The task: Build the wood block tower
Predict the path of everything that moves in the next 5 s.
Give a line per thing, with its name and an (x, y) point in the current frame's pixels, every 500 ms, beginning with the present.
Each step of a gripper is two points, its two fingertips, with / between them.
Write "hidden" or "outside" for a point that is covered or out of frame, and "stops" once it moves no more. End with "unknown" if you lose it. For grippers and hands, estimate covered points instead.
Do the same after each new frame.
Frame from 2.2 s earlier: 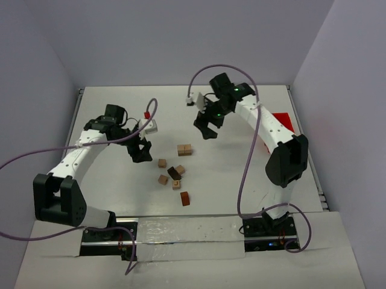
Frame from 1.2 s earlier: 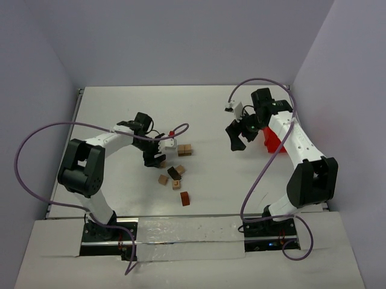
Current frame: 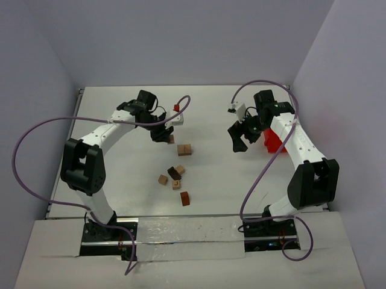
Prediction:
light wooden cube: (170, 140) (178, 140) (181, 143) (181, 144) (181, 144) (181, 144) (181, 144) (181, 144) hidden hidden hidden
robot's left gripper: (170, 136)/(170, 142) (179, 139)/(180, 144) (181, 142)/(182, 147) (180, 142)/(181, 147) (180, 141)/(181, 146) (180, 142)/(181, 147) (179, 138)/(181, 151) (155, 105)/(163, 119) (134, 115)/(147, 127) stops
robot's right gripper: (234, 150)/(245, 138) (234, 150)/(245, 138) (234, 150)/(244, 139) (233, 150)/(244, 139) (233, 149)/(243, 137) (233, 149)/(243, 137) (233, 149)/(243, 137) (208, 159)/(215, 145) (179, 171)/(186, 162) (179, 172)/(186, 163) (177, 175)/(185, 167)

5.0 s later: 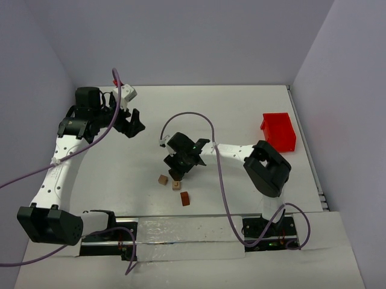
light wooden cube: hidden hidden (198, 157) (202, 138) (197, 143) (194, 142) (191, 143) (189, 144) stops
robot's left gripper: (131, 115)/(145, 126) (131, 116)/(144, 128) (132, 119)/(146, 133) (137, 120)/(149, 133) (138, 121)/(150, 133) (139, 120)/(150, 132) (140, 118)/(151, 130) (140, 118)/(151, 129) (140, 118)/(151, 129) (140, 118)/(151, 130) (143, 130)/(151, 144)
robot's right gripper: (177, 175)/(185, 166) (179, 173)/(183, 168) (199, 160)/(202, 153) (205, 142)/(205, 136) (199, 147)/(199, 140) (196, 146)/(195, 140) (193, 146)/(191, 140) (191, 147)/(189, 141) (189, 148)/(188, 143) (190, 149)/(188, 142) (189, 145)/(186, 129)

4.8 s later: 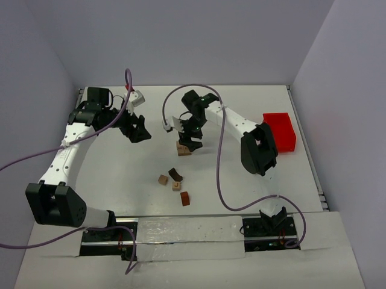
light wooden cube: (163, 179) (163, 179) (163, 179) (163, 179) (166, 174) (174, 150) (179, 137) (180, 139) stops
robot's left gripper: (141, 123)/(151, 136) (156, 155)/(158, 170) (166, 166)/(164, 181) (165, 172)/(161, 185) (163, 174)/(162, 179) (170, 147)/(170, 154) (177, 135)/(177, 141) (177, 138)/(178, 143) stops
robot's right gripper: (190, 151)/(187, 137) (207, 135)/(209, 117) (230, 146)/(237, 134) (232, 148)/(239, 136) (231, 148)/(239, 136) (231, 145)/(239, 133) stops

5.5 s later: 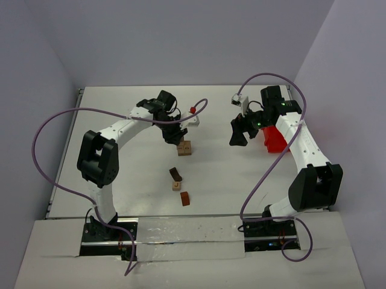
wooden cube with letter J: (176, 186) (176, 186) (176, 186) (176, 186) (176, 186) (176, 186) (176, 186) (175, 186) (193, 150) (201, 136) (195, 139)
robot's left gripper: (178, 139)/(179, 144) (177, 134)/(180, 150) (164, 104)/(172, 121) (126, 104)/(141, 113) (117, 108)/(133, 115) (115, 110)/(132, 117) (116, 110)/(132, 117) (116, 110)/(132, 117) (122, 113)/(136, 121) (125, 108)/(138, 115) (127, 107)/(140, 114)
robot's right gripper: (230, 143)/(238, 132) (230, 143)/(238, 132) (222, 150)/(228, 136) (187, 184)/(186, 173) (170, 186)/(169, 176) (171, 188)/(170, 178) (177, 193)/(177, 184) (176, 191)/(176, 184) (189, 148)/(190, 140) (203, 141)/(203, 134) (196, 144)/(195, 137)

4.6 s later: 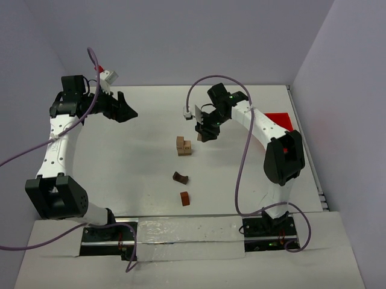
wooden cube with letter J: (201, 137) (193, 139) (190, 139) (189, 140) stops
robot's left gripper: (125, 107)/(138, 114) (127, 107)/(140, 114) (128, 108)/(140, 114) (128, 108)/(140, 114) (128, 107)/(140, 113) (127, 108)/(140, 114) (128, 108)/(140, 114) (128, 108)/(140, 114) (129, 110)/(141, 117) (144, 128)/(151, 145) (179, 164)/(174, 180)
robot's right gripper: (202, 141)/(202, 135) (193, 144)/(193, 137) (190, 143)/(190, 137) (190, 144)/(190, 137) (190, 146)/(189, 139) (190, 146)/(189, 139) (189, 145)/(188, 139) (189, 147)/(187, 138) (188, 151)/(186, 135) (193, 137)/(193, 117) (227, 135)/(236, 117)

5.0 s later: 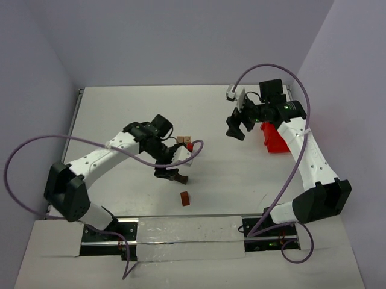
dark brown arch block: (180, 178) hidden (180, 178) (180, 178) (182, 172) (185, 140) (178, 115) (167, 96) (164, 90) (163, 89) (162, 87)
robot's left gripper: (178, 164)/(173, 180) (186, 173)/(181, 186) (187, 174)/(184, 186) (186, 178)/(184, 186) (187, 179)/(186, 185) (187, 124)/(189, 132) (183, 108)/(183, 112) (169, 84)/(169, 89) (164, 78)/(165, 82) (163, 76)/(164, 80) (161, 75)/(162, 78)
robot's right gripper: (226, 134)/(235, 116) (237, 147)/(249, 131) (241, 153)/(254, 137) (243, 154)/(256, 138) (245, 154)/(259, 138) (235, 139)/(245, 121) (196, 128)/(198, 107) (180, 102)/(180, 90) (173, 91)/(170, 84) (168, 93)/(165, 86) (163, 92)/(162, 89)

